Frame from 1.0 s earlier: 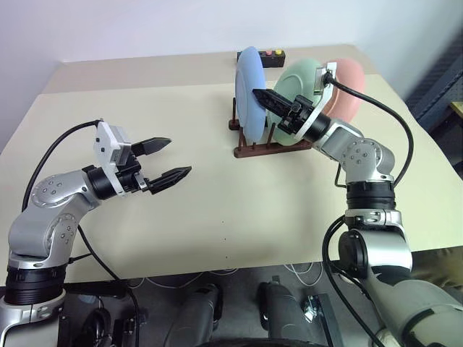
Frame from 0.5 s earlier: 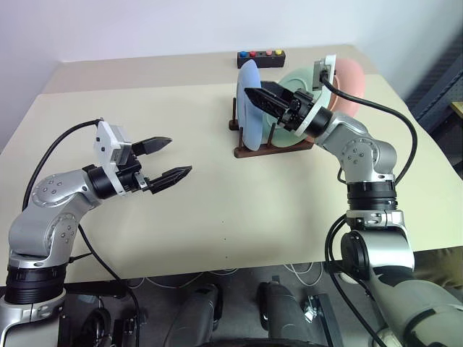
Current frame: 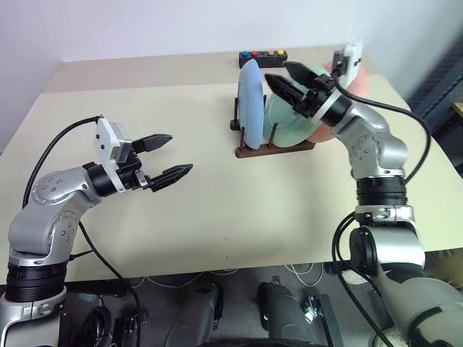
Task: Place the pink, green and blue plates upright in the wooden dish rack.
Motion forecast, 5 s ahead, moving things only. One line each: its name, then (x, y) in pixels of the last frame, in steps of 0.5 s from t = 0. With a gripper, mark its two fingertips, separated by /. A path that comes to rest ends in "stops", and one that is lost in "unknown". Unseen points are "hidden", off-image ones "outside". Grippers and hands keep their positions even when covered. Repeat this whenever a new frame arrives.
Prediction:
green plate: (297, 106) (294, 106) (297, 106) (292, 103) (286, 102) (285, 101) stops
pink plate: (333, 100) (333, 100) (333, 100) (333, 100) (333, 100) (332, 100) (326, 99) (318, 97) (316, 98) stops
left gripper: (173, 137)/(193, 165) (177, 137)/(196, 165) (181, 132)/(199, 161) stops
right gripper: (264, 75)/(284, 63) (320, 140)/(331, 129) (318, 142)/(320, 139) (313, 116)/(315, 111) (328, 89)/(331, 85) (381, 65)/(384, 60) (350, 78)/(353, 74) (355, 65)/(359, 61) (337, 45)/(341, 40) (323, 68)/(326, 64) (309, 92)/(311, 88)

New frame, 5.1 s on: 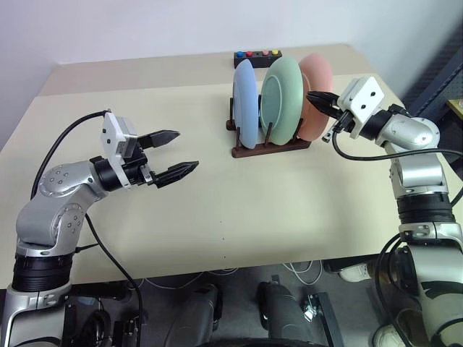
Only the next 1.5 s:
left gripper: (180, 133)/(199, 163) (171, 139)/(189, 168) (158, 146)/(175, 176) (152, 157)/(167, 188)
right gripper: (306, 97)/(307, 93) (298, 124)/(299, 108) (290, 158)/(289, 128) (285, 179)/(285, 141)

